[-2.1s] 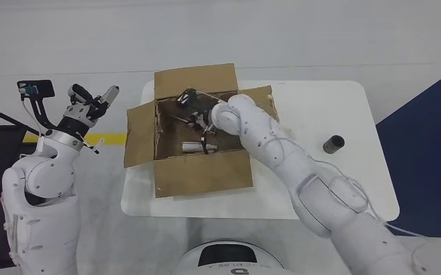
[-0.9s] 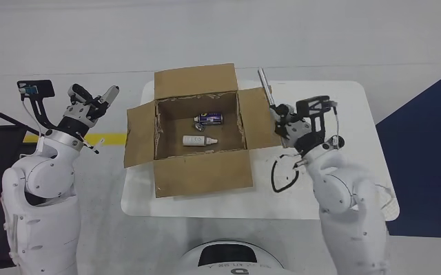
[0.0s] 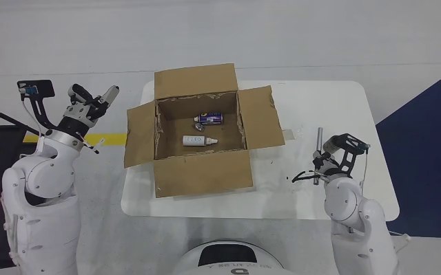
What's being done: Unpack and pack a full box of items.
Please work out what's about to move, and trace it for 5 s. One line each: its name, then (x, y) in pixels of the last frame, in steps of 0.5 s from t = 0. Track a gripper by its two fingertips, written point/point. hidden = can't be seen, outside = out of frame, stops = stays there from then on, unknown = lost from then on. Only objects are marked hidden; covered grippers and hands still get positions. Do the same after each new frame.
metal rod: (318, 156) (318, 156) (318, 156) (318, 156) (318, 156) (318, 156) (314, 158) (309, 162) (303, 161) stops
robot's right gripper: (320, 154)/(320, 154) (320, 154)/(320, 154) (320, 154)/(320, 154) (320, 154)/(320, 154) (320, 154)/(320, 154) (320, 154)/(320, 154) (318, 155)/(318, 155) (314, 157)/(318, 159) (316, 154)/(325, 159) (305, 148)/(337, 166) (243, 136)/(268, 129)

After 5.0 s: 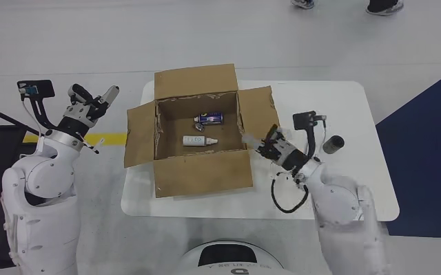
white bottle: (199, 141) (199, 141) (199, 141) (199, 141) (198, 141) (197, 142) (191, 140) (176, 110) (212, 112) (249, 113) (285, 115)
robot's right gripper: (243, 136)/(268, 129) (211, 131)/(243, 120) (173, 141)/(201, 114) (180, 149)/(194, 130) (182, 154)/(202, 129) (188, 153)/(203, 134) (190, 142)/(195, 137) (176, 113)/(182, 109) (217, 124)/(225, 121) (226, 113)/(235, 110) (279, 117)/(286, 118)

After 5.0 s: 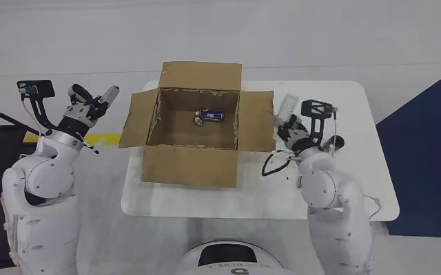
white bottle: (285, 115) (307, 136) (330, 157) (337, 165) (335, 165) (334, 166) (333, 166) (333, 166) hidden hidden hidden
robot's right gripper: (279, 117)/(286, 118) (354, 149)/(360, 155) (341, 161)/(345, 166) (332, 166)/(336, 171) (324, 161)/(338, 176) (329, 154)/(351, 182) (295, 123)/(324, 136) (296, 123)/(325, 136) (296, 123)/(325, 136) (257, 119)/(292, 119) (238, 119)/(271, 115)

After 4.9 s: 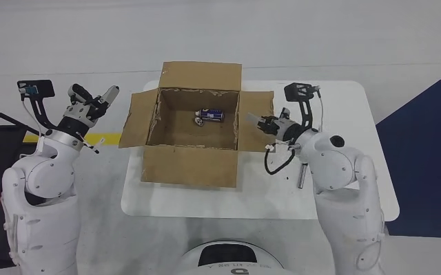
cardboard box: (197, 123) (197, 123) (197, 123) (197, 123) (197, 123) (197, 123) (197, 123) (196, 128) (196, 134) (200, 140) (206, 147)
blue spray can: (210, 115) (210, 115) hidden hidden hidden hidden hidden hidden hidden (208, 127) (216, 133)
robot's left gripper: (81, 89)/(118, 88) (81, 89)/(118, 88) (81, 89)/(118, 88) (81, 89)/(118, 88) (81, 89)/(118, 88) (81, 89)/(118, 88) (83, 96)/(117, 89) (99, 104)/(130, 98) (100, 96)/(134, 91) (124, 93)/(159, 94) (141, 91)/(175, 96)
robot's right gripper: (244, 115)/(278, 113) (187, 124)/(216, 104) (182, 137)/(207, 112) (187, 134)/(213, 111) (182, 136)/(195, 118) (185, 130)/(195, 116) (169, 140)/(188, 113) (160, 161)/(175, 130) (165, 162)/(181, 130) (177, 169)/(195, 137) (172, 175)/(189, 138)

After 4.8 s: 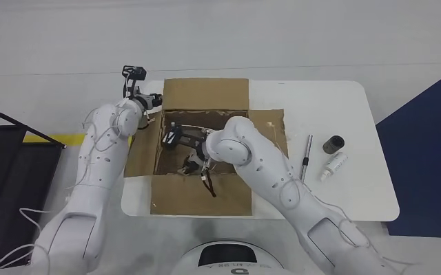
cardboard box: (205, 146) (209, 150) (214, 154) stops
blue spray can: (216, 133) hidden hidden hidden hidden hidden hidden hidden hidden hidden (227, 140)
robot's left gripper: (137, 91)/(171, 95) (133, 95)/(166, 96) (140, 105)/(173, 111) (123, 106)/(157, 107) stops
robot's right gripper: (176, 178)/(193, 143) (176, 164)/(197, 129) (175, 162)/(195, 127) (191, 160)/(205, 126) (197, 157)/(207, 136) (201, 156)/(211, 138) (203, 147)/(203, 146) (194, 139)/(194, 138) (202, 135)/(203, 134) (230, 123)/(231, 122) (307, 114)/(308, 113)

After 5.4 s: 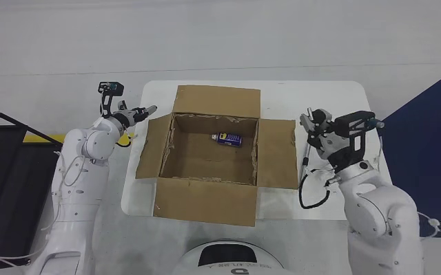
small metal fitting: (309, 115) (333, 144) (348, 175) (344, 175) (342, 176) (343, 176) (343, 176) hidden hidden (343, 176) (343, 176)
robot's right gripper: (308, 112)/(310, 112) (360, 158)/(361, 158) (351, 172)/(352, 172) (344, 171)/(353, 173) (339, 168)/(359, 173) (327, 161)/(358, 162) (319, 141)/(341, 132) (256, 143)/(277, 116) (210, 163)/(226, 129) (210, 170)/(225, 140) (218, 163)/(237, 134)

